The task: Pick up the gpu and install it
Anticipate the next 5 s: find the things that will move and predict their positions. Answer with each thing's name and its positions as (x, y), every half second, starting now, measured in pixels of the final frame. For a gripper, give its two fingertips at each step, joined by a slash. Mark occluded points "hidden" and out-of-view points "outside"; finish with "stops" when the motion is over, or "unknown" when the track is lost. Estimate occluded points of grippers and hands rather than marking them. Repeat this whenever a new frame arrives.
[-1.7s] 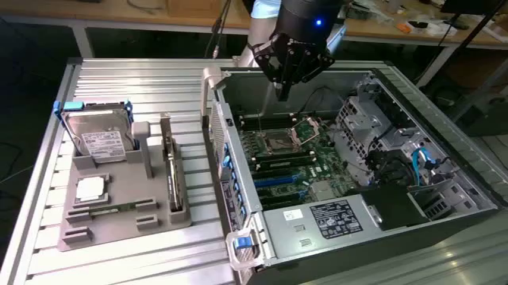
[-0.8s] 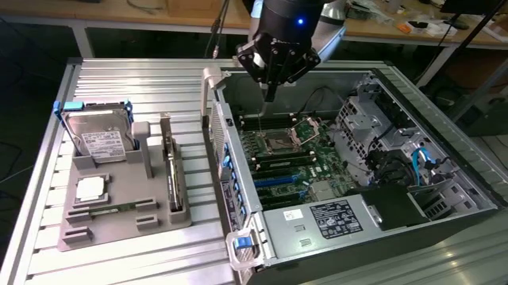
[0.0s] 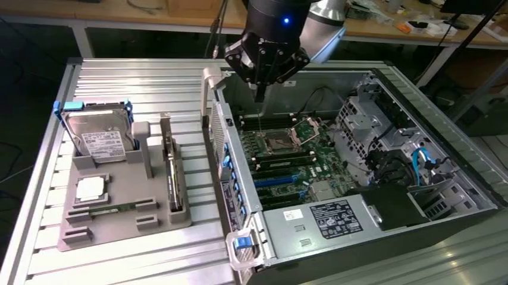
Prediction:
gripper: (258, 98)/(257, 98) (249, 99)/(249, 99) (234, 100)/(234, 100) (221, 101)/(221, 101) (209, 101)/(209, 101) (198, 102)/(197, 102) (188, 103)/(187, 103) (176, 104)/(176, 104) (166, 105)/(165, 105) (159, 105)/(159, 105) (159, 105)/(159, 105)

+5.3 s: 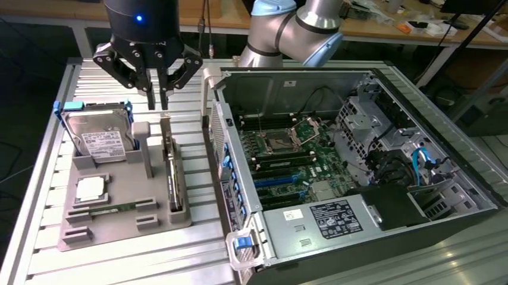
gripper: (162, 105)/(157, 105) (170, 105)/(148, 105) (169, 106)/(147, 106) (169, 107)/(147, 107) (170, 110)/(148, 111) (170, 115)/(148, 115) (170, 120)/(149, 120) (171, 124)/(150, 125) (171, 128)/(150, 129) (171, 132)/(151, 133) (172, 136)/(151, 138)

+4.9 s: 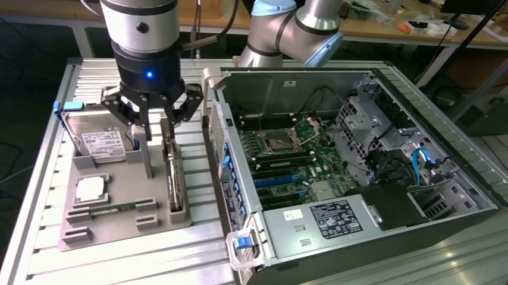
gripper: (171, 135)/(151, 137) (172, 141)/(152, 143) (172, 145)/(152, 147) (173, 149)/(153, 151) (173, 153)/(154, 155) (176, 156)/(157, 159) (177, 160)/(158, 163) (178, 164)/(159, 166) (180, 167)/(162, 169) stops

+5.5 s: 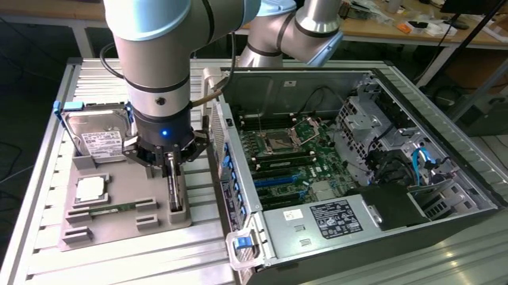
graphics card: (172, 172) (172, 171) (172, 170) (172, 170) (171, 169) (171, 166) (170, 164) (170, 161) (169, 155) (168, 149) (167, 141)
gripper: (177, 171)/(166, 173) (176, 171)/(167, 173) (176, 171)/(167, 173) (176, 171)/(167, 173) (176, 168)/(166, 170) (176, 164)/(166, 165) (175, 161)/(165, 162) (175, 158)/(165, 159) (175, 153)/(164, 154) (174, 145)/(163, 146) (173, 136)/(162, 137)

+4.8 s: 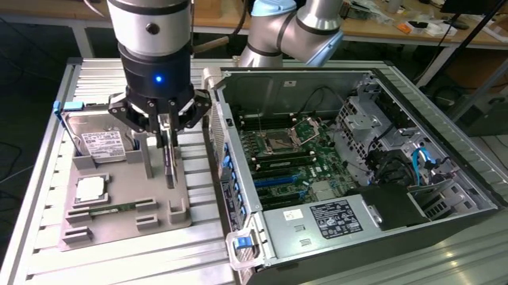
graphics card: (167, 146) (167, 136) (166, 127) (165, 120) (168, 111) (172, 103) (175, 94) (178, 86) (187, 84) (207, 87) (223, 89)
gripper: (174, 140)/(162, 141) (173, 130)/(161, 131) (172, 120)/(159, 121) (171, 108)/(158, 109) (170, 96)/(156, 97) (168, 82)/(154, 83) (168, 71)/(153, 71) (174, 71)/(160, 71) (195, 73)/(181, 73) (214, 76)/(201, 77) (229, 80)/(217, 81)

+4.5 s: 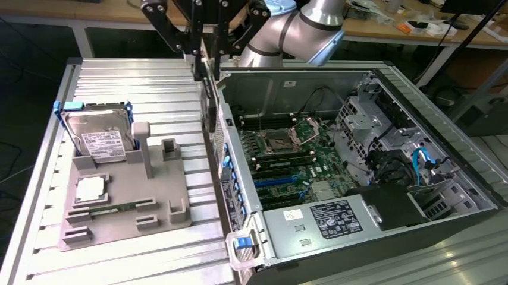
graphics card: (207, 87) (223, 89) (238, 90) (252, 90) (266, 90) (281, 90) (296, 90) (310, 89) (320, 91) (326, 92) (327, 92)
gripper: (214, 76)/(201, 77) (229, 80)/(217, 81) (246, 80)/(234, 81) (262, 80)/(250, 80) (277, 79)/(266, 80) (291, 80)/(280, 80) (307, 80)/(296, 81) (319, 81)/(310, 82) (332, 82)/(322, 82) stops

